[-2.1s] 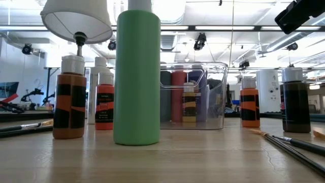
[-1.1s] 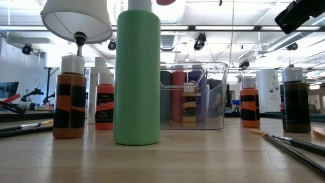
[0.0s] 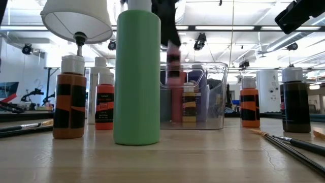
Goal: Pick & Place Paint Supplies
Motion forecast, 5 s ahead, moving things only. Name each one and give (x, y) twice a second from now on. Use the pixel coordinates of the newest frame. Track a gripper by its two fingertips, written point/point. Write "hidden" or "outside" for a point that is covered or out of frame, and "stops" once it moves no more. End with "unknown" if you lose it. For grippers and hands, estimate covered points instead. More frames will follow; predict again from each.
small pink paint bottle: (174, 64) (172, 79) (174, 82) (175, 95) (175, 99) (176, 101) stops
robot's left gripper: (171, 48)/(178, 45) (168, 67)/(175, 65) (169, 69)/(177, 66) (172, 79)/(179, 77) (173, 87)/(180, 86) (172, 87)/(180, 86) (171, 87)/(180, 86) (174, 75)/(186, 71) (162, 26)/(169, 14) outside outside

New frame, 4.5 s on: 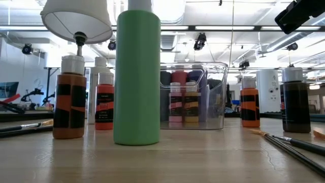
robot's left gripper: outside outside outside outside (84, 24)/(68, 7) (93, 56)/(85, 47) (95, 69)/(90, 62) (98, 81)/(93, 78) (106, 83)/(103, 80) (111, 81)/(109, 78) (111, 81)/(109, 79)

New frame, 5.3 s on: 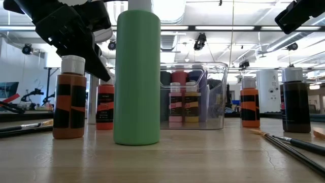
small red paint bottle: (106, 102) (109, 96) (117, 68) (131, 25) (152, 7) (162, 18) (168, 41) (166, 58) (158, 71) (159, 95) (161, 98)
robot's left gripper: (111, 81)/(110, 79) (111, 81)/(110, 79) (118, 52)/(117, 49) (132, 0)/outside outside (157, 4)/outside (164, 27)/(169, 24) (166, 43)/(172, 41) (154, 61)/(160, 61) (153, 80)/(159, 79) (157, 84)/(163, 83)

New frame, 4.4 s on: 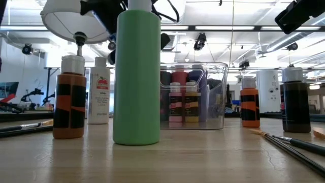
small red paint bottle: (158, 95) (161, 98) (163, 101) (165, 103) stops
robot's left gripper: (153, 78)/(159, 78) (156, 84)/(162, 83) (161, 89)/(167, 88) (162, 87)/(169, 87) (162, 89)/(170, 89) (169, 76)/(177, 75) (165, 54)/(172, 52) (152, 27)/(158, 21) (135, 9)/(137, 0) (100, 32)/(100, 27) (95, 44)/(100, 40)

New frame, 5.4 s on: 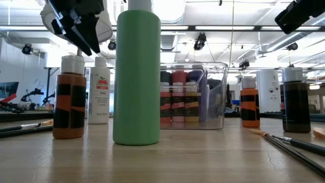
large white paint bottle: (99, 91) (99, 91) (99, 91) (99, 91) (99, 91) (102, 88) (115, 64) (125, 42) hidden (171, 14) (192, 32)
robot's left gripper: (90, 54)/(98, 52) (93, 58)/(102, 56) (95, 64)/(104, 61) (98, 64)/(107, 61) (100, 65)/(104, 64) (102, 61)/(106, 59) (115, 38)/(118, 35) (126, 11)/(129, 6) outside outside outside

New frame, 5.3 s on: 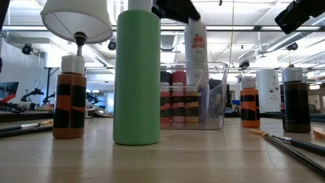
large white paint bottle: (197, 53) (199, 75) (202, 87) (201, 89) stops
robot's left gripper: (193, 22)/(196, 19) (196, 43)/(199, 41) (201, 55)/(205, 53) (200, 60)/(204, 59) (198, 65)/(203, 63) (195, 54)/(202, 51) (178, 11)/(182, 1) outside outside outside (138, 12)/outside

